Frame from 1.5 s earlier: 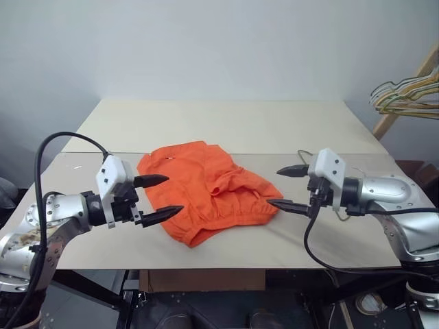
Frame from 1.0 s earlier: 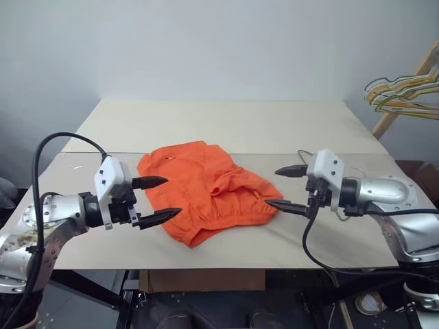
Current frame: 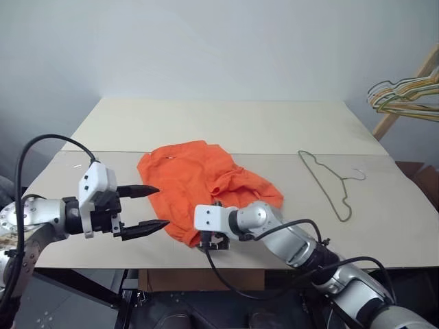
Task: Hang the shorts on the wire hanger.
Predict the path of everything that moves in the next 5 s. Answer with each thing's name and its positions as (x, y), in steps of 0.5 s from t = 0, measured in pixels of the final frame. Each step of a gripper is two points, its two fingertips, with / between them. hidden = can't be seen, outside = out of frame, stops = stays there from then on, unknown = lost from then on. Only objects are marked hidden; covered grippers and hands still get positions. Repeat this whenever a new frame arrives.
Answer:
orange shorts: (204, 190) (213, 189) (222, 189) (230, 187) (233, 187) (235, 188) (234, 186) (235, 184) (233, 182) (216, 205) (218, 131)
olive green wire hanger: (330, 182) (326, 180) (322, 179) (320, 178) (320, 178) (320, 178) (320, 178) (320, 178) (313, 175) stops
left gripper: (160, 190)/(170, 221) (162, 188)/(172, 219) (165, 185)/(174, 217) (168, 185)/(178, 217) (171, 185)/(179, 217) (174, 184)/(180, 217) (177, 190)/(181, 214) (178, 194)/(178, 204) (176, 195)/(176, 198) (147, 227)/(147, 230) (159, 103)/(159, 107)
right gripper: (207, 213)/(202, 239) (236, 211)/(232, 228) (264, 209)/(262, 216) (281, 204)/(280, 211) (278, 203)/(277, 221) (278, 205)/(276, 225) (283, 211)/(282, 214) (285, 210)/(285, 213) (284, 208)/(283, 211) (285, 199)/(285, 203) (267, 101)/(266, 105)

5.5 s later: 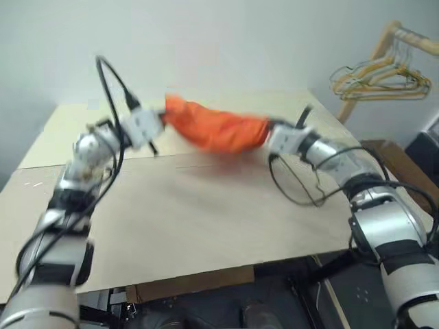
orange shorts: (217, 128) (195, 182) (200, 195) (208, 203) (209, 204) (209, 204) (209, 204) (209, 204) (206, 206) stops
olive green wire hanger: (304, 171) (302, 173) (303, 172) (311, 175) (312, 175) (303, 163) (287, 143) (271, 123) (241, 139) (225, 146) (222, 141)
left gripper: (169, 115)/(169, 119) (158, 230)/(158, 234) (165, 252)/(165, 256) (170, 220)/(167, 254) (191, 176)/(197, 211) (196, 162)/(206, 194) (194, 154)/(206, 185) (192, 145)/(206, 175) (187, 142)/(199, 168) (189, 158)/(196, 181) (191, 171)/(196, 185)
right gripper: (268, 123)/(267, 127) (253, 185)/(254, 188) (264, 206)/(265, 208) (296, 187)/(289, 212) (317, 180)/(310, 198) (320, 177)/(317, 186) (314, 161)/(311, 169) (308, 145)/(306, 151) (288, 137)/(288, 141) (277, 132)/(277, 134) (275, 127)/(275, 130)

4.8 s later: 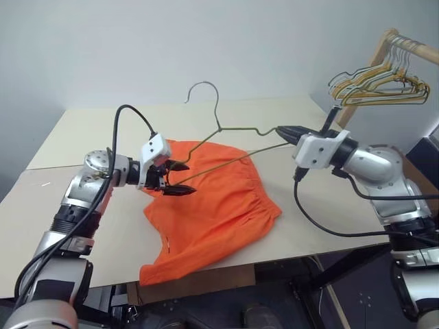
orange shorts: (205, 206) (205, 206) (205, 206) (209, 205) (215, 203) (215, 203) (217, 203) (221, 203) (214, 209) (206, 212) (206, 211)
olive green wire hanger: (222, 141) (222, 140) (221, 157) (220, 167) (222, 169) (237, 171) (293, 184) (326, 200) (319, 211) (304, 212) (288, 207)
left gripper: (190, 168)/(197, 190) (193, 175)/(194, 178) (187, 181)/(188, 185) (184, 186)/(184, 189) (184, 186)/(185, 190) (174, 170)/(178, 181) (167, 162)/(173, 189) (172, 181)/(178, 211) (172, 182)/(179, 214) stops
right gripper: (276, 127)/(276, 130) (275, 127)/(275, 130) (269, 140)/(267, 160) (262, 155)/(260, 182) (257, 173)/(255, 186) (270, 192)/(268, 195) (309, 214)/(308, 217) (329, 232)/(329, 235) (327, 247)/(328, 250) (313, 247)/(314, 250) (296, 239)/(297, 243)

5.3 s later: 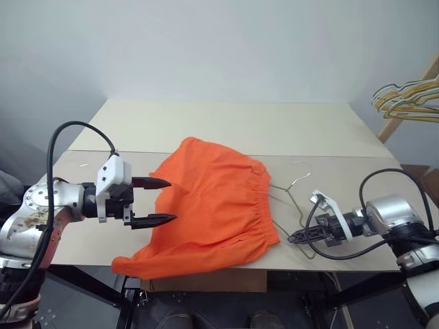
orange shorts: (207, 210) (215, 208) (215, 198) (214, 190) (210, 200) (205, 210) (201, 215) (201, 216) (200, 217) (198, 217) (194, 217)
olive green wire hanger: (279, 206) (274, 189) (264, 159) (250, 132) (236, 146) (222, 160) (214, 166) (210, 167) (208, 164) (202, 156) (200, 151)
left gripper: (171, 184)/(177, 217) (171, 185)/(177, 217) (172, 183)/(177, 215) (173, 177)/(177, 209) (178, 164)/(179, 195) (183, 151)/(182, 181) (186, 162)/(183, 183) (184, 180)/(183, 184) (183, 180)/(182, 183) (178, 181)/(177, 183) (177, 179)/(176, 182)
right gripper: (288, 238)/(289, 241) (280, 215)/(281, 219) (276, 191)/(277, 195) (271, 167)/(271, 171) (266, 174)/(266, 178) (261, 182)/(260, 185) (257, 185)/(256, 189) (254, 185)/(253, 189) (263, 168)/(259, 180) (280, 146)/(268, 172) (271, 183)/(261, 200)

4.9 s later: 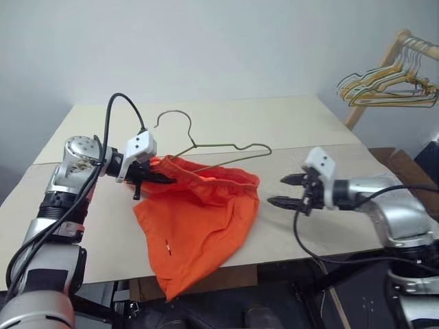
orange shorts: (194, 217) (195, 217) (205, 217) (209, 217) (211, 219) (208, 219) (207, 221) (206, 222) (206, 223) (210, 223) (216, 222)
olive green wire hanger: (200, 151) (202, 149) (196, 161) (191, 172) (187, 184) (193, 190) (196, 187) (198, 186) (203, 188) (212, 190) (222, 191)
left gripper: (176, 180)/(176, 182) (178, 178)/(177, 181) (171, 186)/(170, 188) (165, 192)/(164, 195) (160, 202)/(158, 204) (164, 205)/(163, 208) (166, 201)/(164, 204) (166, 196)/(166, 200) (164, 180)/(169, 194) (164, 173)/(163, 193) (158, 174)/(158, 198)
right gripper: (280, 180)/(267, 200) (238, 196)/(237, 199) (255, 192)/(255, 195) (268, 188)/(268, 191) (265, 188)/(265, 191) (257, 181)/(251, 197) (226, 172)/(217, 193) (204, 174)/(196, 193) (204, 185)/(201, 192) (211, 191)/(210, 194) (219, 192)/(219, 195)

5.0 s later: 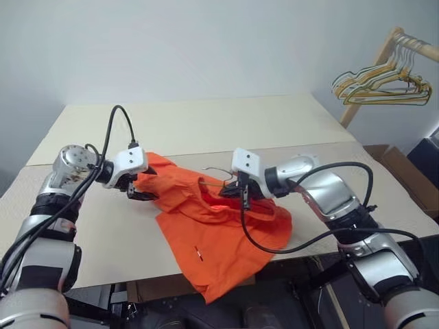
orange shorts: (216, 222) (217, 223) (217, 223) (222, 222) (230, 220) stops
olive green wire hanger: (222, 191) (227, 194) (230, 198) (235, 188) (230, 168) (228, 170) (227, 173) (226, 175) (227, 174) (226, 172) (218, 173)
left gripper: (158, 174)/(158, 198) (152, 172)/(152, 185) (147, 170)/(146, 173) (150, 176)/(150, 185) (160, 159)/(152, 182) (171, 155)/(164, 179) (182, 151)/(176, 175) (189, 159)/(185, 178) (192, 178)/(191, 180) (188, 177)/(186, 179) (180, 185)/(179, 188)
right gripper: (219, 192)/(219, 195) (226, 196)/(225, 199) (232, 202)/(231, 204) (228, 188)/(228, 191) (229, 169)/(228, 171) (227, 172)/(227, 175) (225, 176)/(225, 179) (225, 179)/(224, 182) (226, 179)/(225, 182) (234, 176)/(233, 183) (277, 168)/(271, 194)

